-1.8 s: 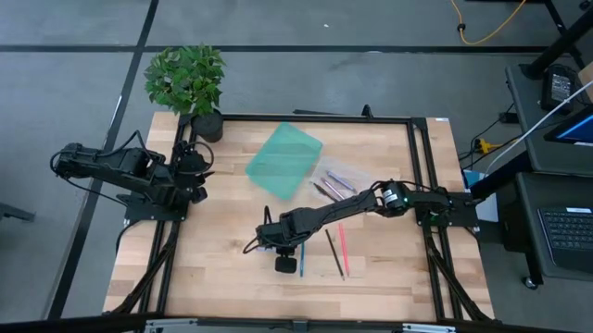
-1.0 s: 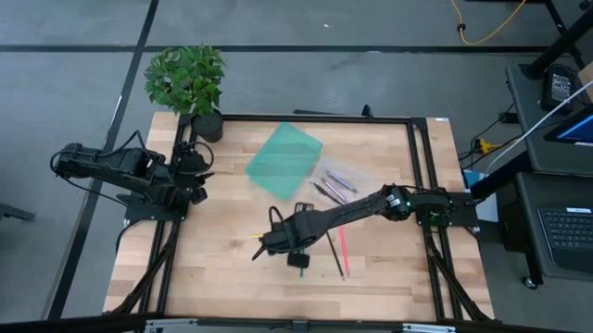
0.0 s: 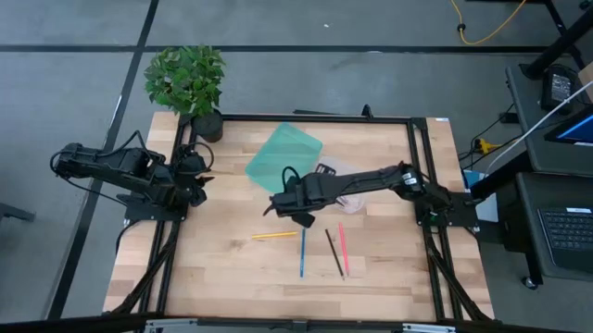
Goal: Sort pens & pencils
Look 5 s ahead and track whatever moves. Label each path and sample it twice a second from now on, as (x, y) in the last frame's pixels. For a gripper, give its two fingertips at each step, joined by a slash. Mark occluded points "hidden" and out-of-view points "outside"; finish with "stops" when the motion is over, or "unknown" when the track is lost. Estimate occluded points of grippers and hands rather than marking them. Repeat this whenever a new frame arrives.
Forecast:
robot's right gripper: (314, 194)/(315, 192) (345, 188)/(346, 186) (341, 192)/(342, 190) (338, 191)/(340, 189) (336, 192)/(339, 189) (336, 193)/(339, 190) (335, 185)/(337, 182) (316, 228)/(318, 226) (338, 252)/(339, 251) (341, 250)/(343, 249) (343, 253)/(345, 252)

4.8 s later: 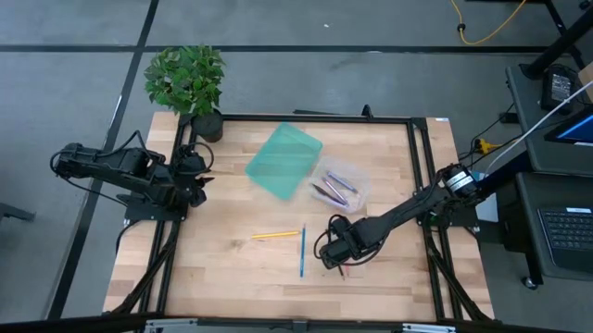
robot's right gripper: (343, 251)/(345, 250) (343, 252)/(345, 252) (342, 252)/(344, 251) (343, 258)/(345, 257) (340, 257)/(343, 257) (338, 262)/(340, 261) (337, 268)/(339, 268) (321, 275)/(321, 275) (335, 273)/(335, 273) (353, 266)/(355, 265) (353, 266)/(355, 265)

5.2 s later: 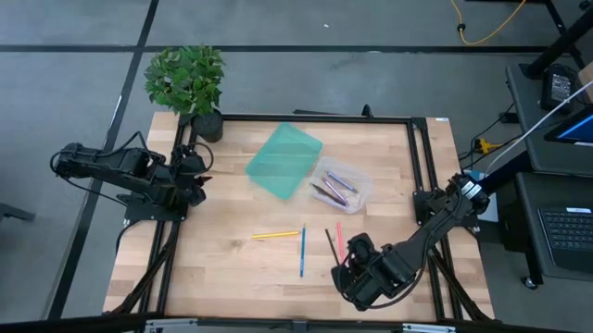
robot's right gripper: (353, 265)/(355, 264) (368, 274)/(370, 273) (347, 267)/(355, 264) (332, 252)/(341, 249) (334, 254)/(343, 250) (338, 252)/(347, 248) (337, 250)/(346, 246) (338, 251)/(345, 248) (340, 250)/(342, 250) stops

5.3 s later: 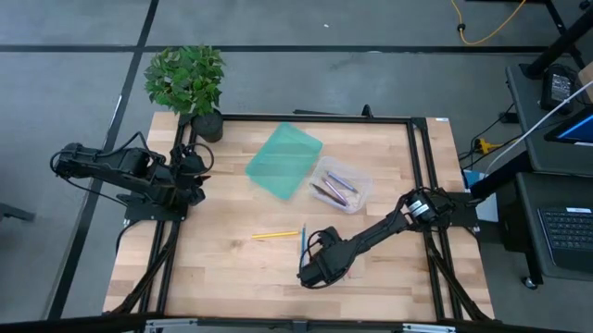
robot's right gripper: (342, 251)/(345, 250) (341, 253)/(348, 250) (340, 255)/(346, 251) (331, 256)/(338, 252) (325, 257)/(332, 254) (327, 258)/(334, 254) (328, 259)/(333, 256) (329, 258)/(330, 258) (324, 259)/(324, 258) (319, 255)/(319, 255) (319, 254)/(319, 254)

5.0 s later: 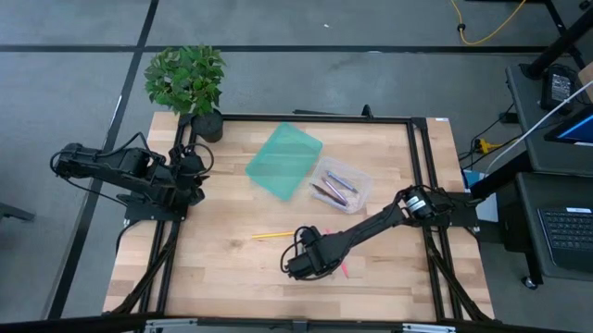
black pencil: (320, 255) (301, 232) (287, 225) (276, 228) stops
robot's right gripper: (319, 254)/(319, 254) (309, 235)/(309, 235) (297, 198)/(297, 198) (284, 225)/(286, 223) (280, 238)/(284, 233) (275, 237)/(280, 231) (278, 236)/(282, 230) (276, 237)/(280, 232) (277, 232)/(278, 231) stops

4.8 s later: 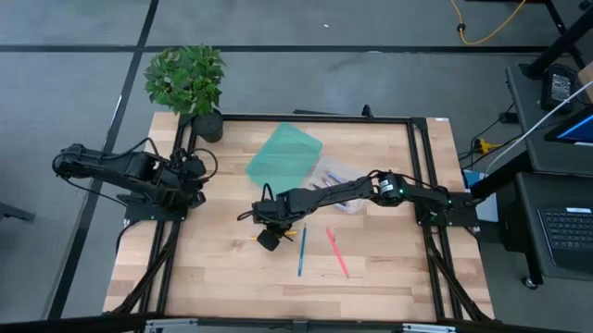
black pencil: (275, 228) (275, 228) (275, 228) (271, 229) (276, 204) (283, 172) (285, 165) (284, 164) (282, 166) stops
robot's right gripper: (273, 233)/(276, 229) (273, 235)/(276, 231) (275, 236)/(276, 235) (271, 234)/(272, 234) (267, 220)/(268, 219) (282, 176)/(282, 175) (287, 160)/(287, 159) (282, 158)/(281, 157) (279, 164)/(279, 161) (278, 164)/(278, 157) (274, 226)/(273, 218)

